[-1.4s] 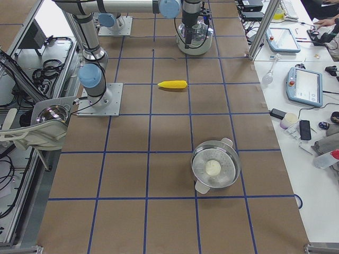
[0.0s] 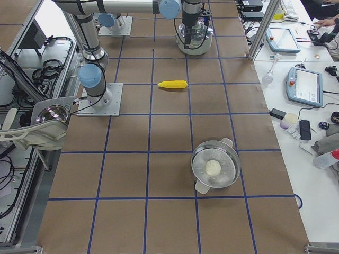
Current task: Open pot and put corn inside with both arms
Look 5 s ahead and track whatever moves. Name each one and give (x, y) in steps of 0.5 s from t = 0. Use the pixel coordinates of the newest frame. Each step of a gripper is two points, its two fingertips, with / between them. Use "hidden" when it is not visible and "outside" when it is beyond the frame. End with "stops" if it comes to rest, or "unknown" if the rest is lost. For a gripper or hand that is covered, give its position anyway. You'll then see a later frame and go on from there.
left gripper: (186, 49)/(186, 46) (186, 49)/(186, 46) (186, 49)/(186, 46) (186, 49)/(186, 46) (187, 50)/(187, 46) (186, 52)/(186, 49) (183, 63)/(183, 59) (179, 73)/(179, 69) (175, 85)/(175, 80) stops

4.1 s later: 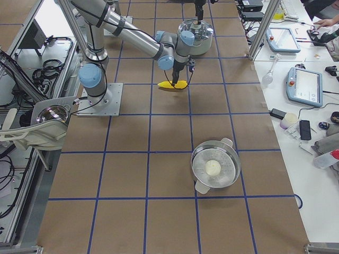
yellow corn cob: (173, 84) (174, 83) (174, 82) (178, 78) (185, 67) (191, 51) (197, 36) (198, 28) (196, 29) (196, 35) (196, 38)
glass pot lid: (195, 30) (196, 29) (196, 28) (199, 22) (202, 14) hidden hidden hidden (185, 13) (184, 16) (184, 18)
left gripper: (174, 87)/(174, 82) (175, 86)/(175, 82) (176, 86)/(176, 81) (181, 82)/(181, 77) (188, 71)/(188, 66) (193, 55)/(193, 50) (199, 39)/(199, 35) (200, 31)/(200, 27) stops
right gripper: (199, 24)/(199, 21) (199, 24)/(199, 21) (200, 24)/(200, 21) (202, 19)/(202, 16) (204, 11)/(204, 8) outside outside outside (187, 10)/(187, 7) stops

